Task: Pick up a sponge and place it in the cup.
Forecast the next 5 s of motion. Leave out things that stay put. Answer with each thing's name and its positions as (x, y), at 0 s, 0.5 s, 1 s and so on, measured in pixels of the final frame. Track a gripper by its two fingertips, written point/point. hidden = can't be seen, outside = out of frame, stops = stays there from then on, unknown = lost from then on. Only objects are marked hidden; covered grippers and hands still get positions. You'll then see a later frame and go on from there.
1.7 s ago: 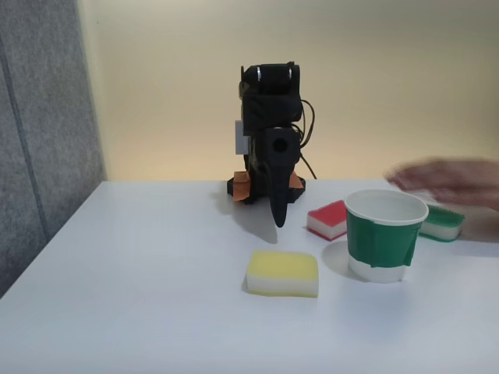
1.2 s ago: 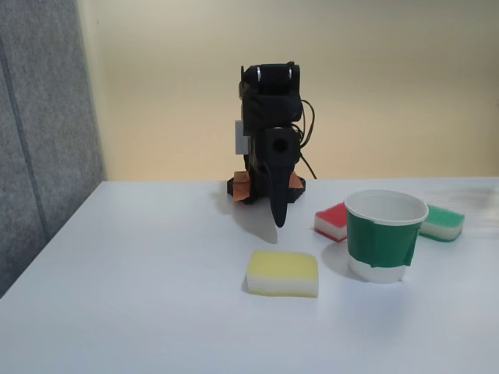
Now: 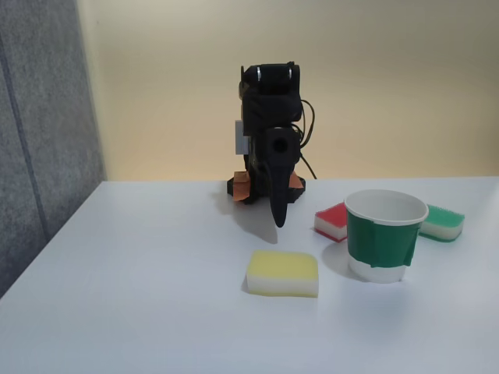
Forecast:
black robot gripper: (278, 224)/(280, 226) (284, 212)/(286, 214) (289, 199)/(292, 202) (317, 196)/(321, 198) (344, 193)/(351, 194) (372, 189)/(380, 190) (351, 191)/(381, 190) (329, 194)/(383, 189) (321, 201)/(375, 200) (317, 211)/(365, 212) (330, 213)/(354, 221)

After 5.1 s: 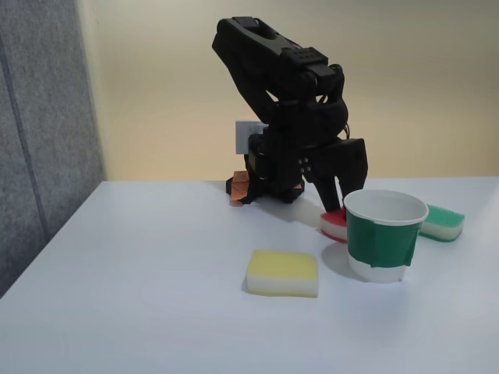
red and white sponge: (345, 224) (342, 191) (349, 159) (358, 144) (371, 161) (382, 180) (383, 192) (385, 205) stops
black robot gripper: (334, 213)/(352, 222) (330, 183)/(345, 195) (337, 149)/(354, 164) (345, 132)/(364, 147) (359, 148)/(379, 162) (367, 165)/(396, 184) (356, 171)/(403, 191) (352, 172)/(403, 180) (345, 165)/(374, 167) (300, 169)/(306, 172) (285, 200)/(289, 203)

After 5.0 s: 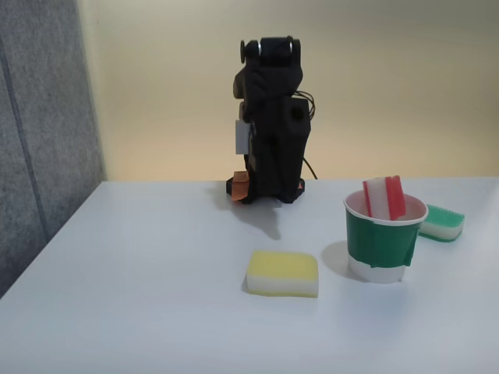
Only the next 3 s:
black robot gripper: (285, 200)/(289, 203) (275, 221)/(278, 224) stops

